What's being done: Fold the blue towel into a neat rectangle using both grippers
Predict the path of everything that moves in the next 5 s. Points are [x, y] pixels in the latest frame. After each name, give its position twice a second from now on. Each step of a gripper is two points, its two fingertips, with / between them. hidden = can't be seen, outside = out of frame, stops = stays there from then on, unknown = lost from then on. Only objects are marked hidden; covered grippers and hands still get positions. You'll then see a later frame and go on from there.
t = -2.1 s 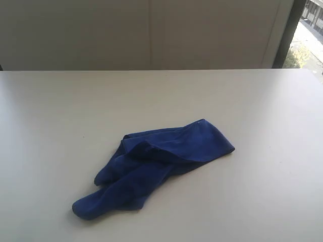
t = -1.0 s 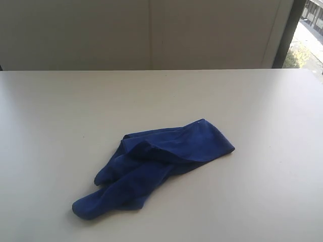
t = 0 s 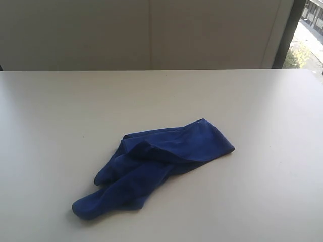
blue towel: [153, 165] [153, 165] [153, 165] [153, 165] [153, 165] [153, 165] [153, 165] [158, 158] [168, 144] [178, 130] [198, 125]
robot's left gripper: outside outside [42, 145]/[44, 146] [42, 142]/[44, 143] [45, 143]/[46, 145] [47, 146]/[49, 148] [48, 147]/[49, 148] [48, 147]/[49, 148] [58, 150]/[59, 151] [93, 164]/[100, 194] [106, 193]/[111, 235]
robot's right gripper: outside outside outside outside [208, 121]/[209, 120] [145, 155]/[152, 133] [147, 158]/[151, 145] [148, 151]/[148, 150] [179, 56]/[179, 55] outside outside

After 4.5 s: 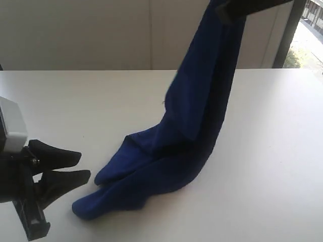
blue towel: [178, 130] [198, 125] [218, 120] [224, 119] [221, 119] [211, 120] [202, 119] [165, 109] [156, 97] [162, 122] [166, 159]
robot's left gripper: [93, 164]/[100, 194] [106, 193]/[111, 235] [124, 186]/[122, 226] [153, 178]/[154, 216] [151, 189]/[151, 193] [123, 159]/[123, 162] [80, 98]/[81, 101] [17, 48]/[19, 52] outside outside outside

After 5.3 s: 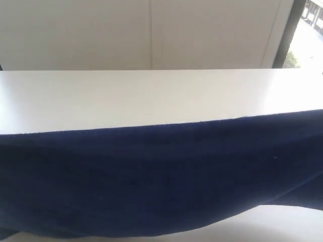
blue towel: [163, 176] [161, 197] [149, 173] [143, 164] [141, 165] [140, 166] [140, 166] [140, 166] [140, 166] [145, 167] [163, 172]
robot's left gripper: outside outside outside [27, 67]/[28, 70] [54, 92]/[56, 94] [45, 71]/[62, 91] [29, 117]/[31, 118] [36, 160]/[37, 161] [37, 158]/[39, 159] [39, 155]/[40, 156] [40, 155]/[42, 156]
robot's right gripper: outside outside outside outside [289, 84]/[292, 83] [288, 80]/[319, 66] [298, 116]/[298, 116] [290, 147]/[290, 147] [282, 148]/[282, 148] [294, 162]/[294, 162] outside

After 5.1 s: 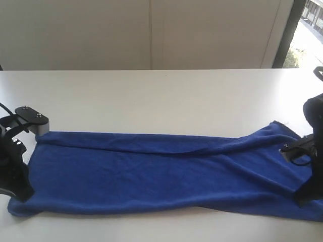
blue towel: [168, 173] [169, 173] [170, 173] [170, 173] [170, 173] [170, 173] [168, 176] [167, 178] [166, 180] [165, 181] [164, 184]
robot's left gripper: [39, 162]/[40, 163] [39, 177]/[40, 178] [40, 161]/[41, 163] [37, 165]/[38, 167] [37, 165]/[38, 167] [41, 176]/[42, 178] [30, 189]/[31, 191] [16, 205]/[16, 207] [19, 180]/[20, 182] [46, 141]/[47, 142] [52, 148]/[53, 150]
robot's right gripper: outside outside [213, 159]/[213, 159] [151, 161]/[151, 161] [152, 164]/[152, 164] [152, 162]/[152, 162] [154, 161]/[154, 161] [155, 158]/[155, 158] [154, 145]/[154, 145] [234, 158]/[234, 158] [251, 216]/[251, 216]

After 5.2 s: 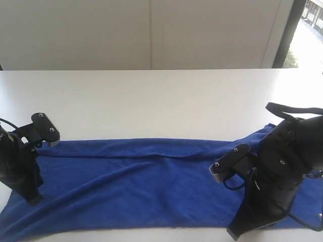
blue towel: [164, 185] [170, 197] [170, 197] [170, 197] [170, 197] [171, 196] [171, 193] [171, 187] stops
robot's left gripper: [52, 148]/[54, 149] [54, 147]/[55, 148] [56, 145]/[57, 146] [78, 162]/[79, 163] [94, 189]/[95, 190] [93, 192]/[94, 194] [92, 192]/[93, 194] [92, 193]/[93, 194] [92, 193]/[93, 194] [88, 157]/[89, 159] [47, 190]/[48, 192]
robot's right gripper: [261, 227]/[261, 227] outside [253, 144]/[253, 144] [281, 128]/[281, 128] [289, 144]/[289, 144] [286, 135]/[286, 135] [298, 134]/[298, 134] [305, 133]/[305, 133] [302, 124]/[305, 122] [304, 113]/[307, 112] [292, 128]/[292, 128]

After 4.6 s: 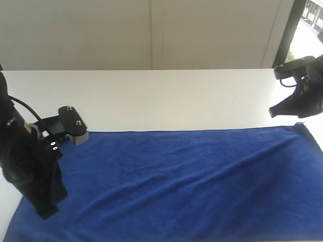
robot's left gripper: [76, 160]/[77, 161] [45, 196]/[46, 197] [45, 205]/[46, 207] [50, 171]/[51, 172] [75, 119]/[77, 120] [89, 111]/[90, 112] [74, 109]/[75, 110] [77, 97]/[79, 98] [81, 97]/[82, 98] [78, 98]/[79, 99] [76, 101]/[77, 102]
robot's right gripper: [301, 116]/[301, 116] [291, 129]/[291, 128] [294, 127]/[294, 127] [297, 112]/[297, 112] [183, 120]/[183, 120] [111, 197]/[112, 197] [109, 229]/[109, 229] [109, 231]/[109, 231] [112, 238]/[112, 238] [114, 239]/[114, 239] [110, 227]/[110, 227]

